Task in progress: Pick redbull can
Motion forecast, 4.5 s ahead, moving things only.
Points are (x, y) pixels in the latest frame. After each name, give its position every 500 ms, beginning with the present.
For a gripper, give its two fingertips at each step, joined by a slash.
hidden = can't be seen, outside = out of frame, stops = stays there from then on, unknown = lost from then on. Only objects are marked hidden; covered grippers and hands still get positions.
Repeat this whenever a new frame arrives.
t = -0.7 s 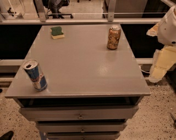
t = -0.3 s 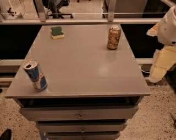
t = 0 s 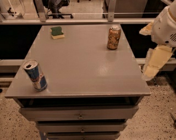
blue and silver Red Bull can: (35, 75) (35, 75) (35, 75) (35, 75) (35, 75) (35, 75) (35, 75) (35, 75) (38, 71) (40, 67)
robot gripper: (146, 79)/(140, 32) (112, 80)/(111, 38) (88, 83)/(89, 43) (68, 86)/(71, 47) (57, 88)/(62, 49) (41, 90)/(49, 52) (29, 92)/(39, 55) (21, 90)/(31, 61) (22, 80)/(32, 60) (25, 73)/(34, 56)

